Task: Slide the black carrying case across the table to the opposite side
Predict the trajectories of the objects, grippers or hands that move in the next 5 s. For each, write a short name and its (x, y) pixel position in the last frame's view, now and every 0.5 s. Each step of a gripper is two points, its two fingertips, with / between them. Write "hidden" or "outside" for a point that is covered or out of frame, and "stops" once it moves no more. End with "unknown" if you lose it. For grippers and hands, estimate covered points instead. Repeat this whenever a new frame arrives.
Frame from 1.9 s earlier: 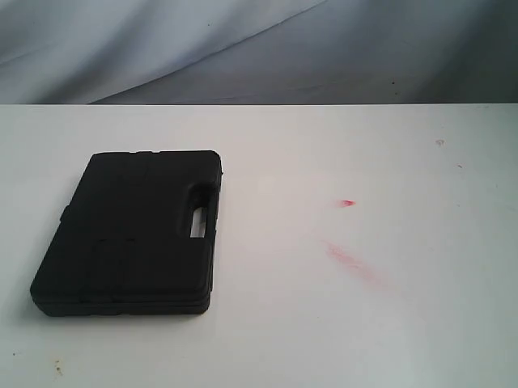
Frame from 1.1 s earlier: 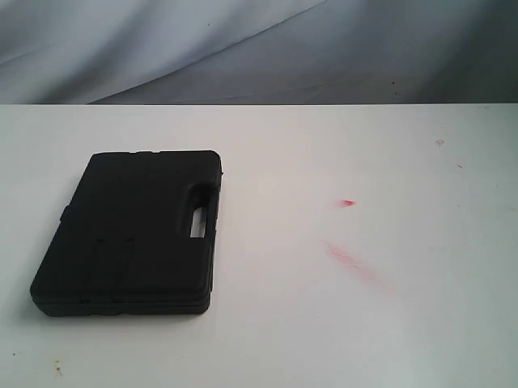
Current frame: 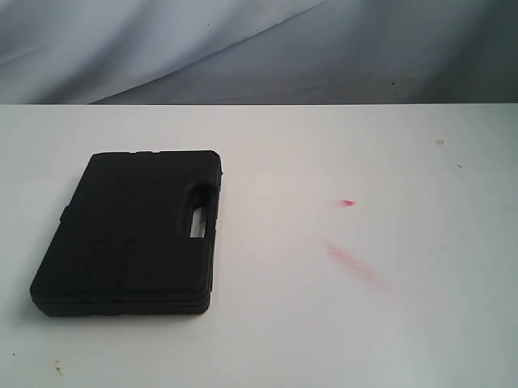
black carrying case: (134, 234) (134, 234) (134, 234) (134, 234) (134, 234) (134, 234) (134, 234) (134, 234) (134, 234) (137, 234) (145, 233)
robot's left gripper: outside (34, 167)/(34, 167) (136, 172)/(136, 172) (201, 186)/(201, 186) (211, 190)/(211, 190) (212, 201)/(214, 201) (203, 196)/(225, 197) (203, 217)/(225, 218) (212, 218)/(224, 218) stops

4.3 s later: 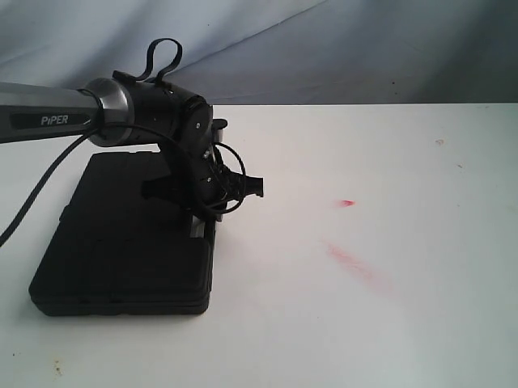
black carrying case: (134, 234) (142, 233) (150, 232) (192, 226) (224, 225) (229, 226) (225, 226) (220, 225) stops
robot's left gripper: (212, 218)/(224, 218) (214, 220)/(225, 219) (221, 219)/(232, 219) (269, 213)/(280, 213) (301, 213)/(311, 211) (300, 213)/(312, 210) (296, 214)/(327, 206) (272, 189)/(304, 187) (290, 170)/(290, 170) (327, 150)/(327, 150) (277, 187)/(277, 187)

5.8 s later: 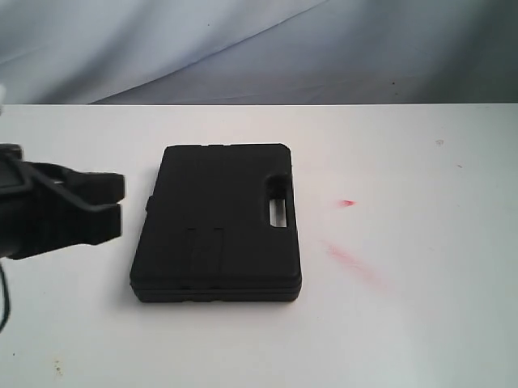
robot's left gripper: (134, 187)/(134, 187) outside outside outside stops

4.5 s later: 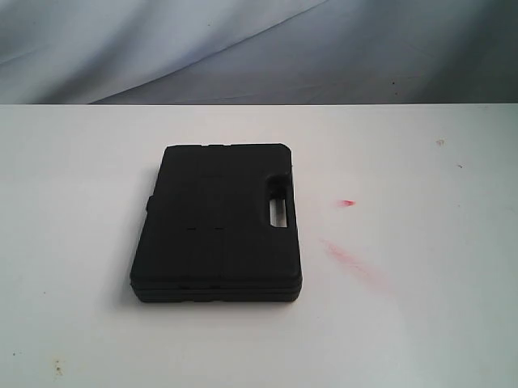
black carrying case: (220, 225) (220, 225) (220, 225) (220, 225) (220, 225) (220, 225) (220, 225) (220, 225) (220, 225) (220, 225) (244, 229)
robot's right gripper: outside outside (508, 62)/(508, 62) (405, 66)/(405, 66) (311, 114)/(311, 114) (282, 144)/(282, 144) (284, 191)/(284, 191) (273, 199)/(298, 198) (274, 202)/(298, 201) (282, 225)/(294, 224) (292, 225)/(305, 224)

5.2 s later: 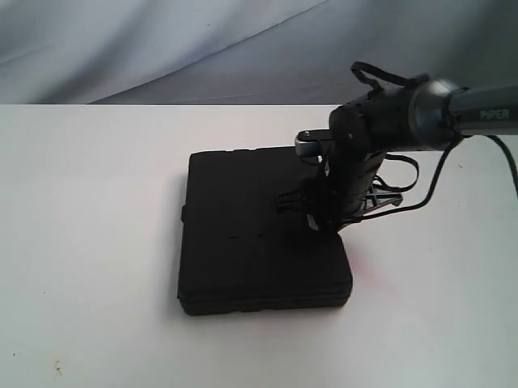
black carrying case: (260, 232) (307, 232) (340, 225) (356, 223) (373, 222) (375, 223) (373, 224) stops
robot's right gripper: (317, 227)/(329, 227) (366, 231)/(378, 230) (399, 227)/(411, 227) (422, 227)/(434, 227) (430, 226)/(442, 226) (437, 227)/(449, 226) (426, 234)/(468, 234) (433, 211)/(478, 212) (466, 162)/(516, 164) (515, 107)/outside outside

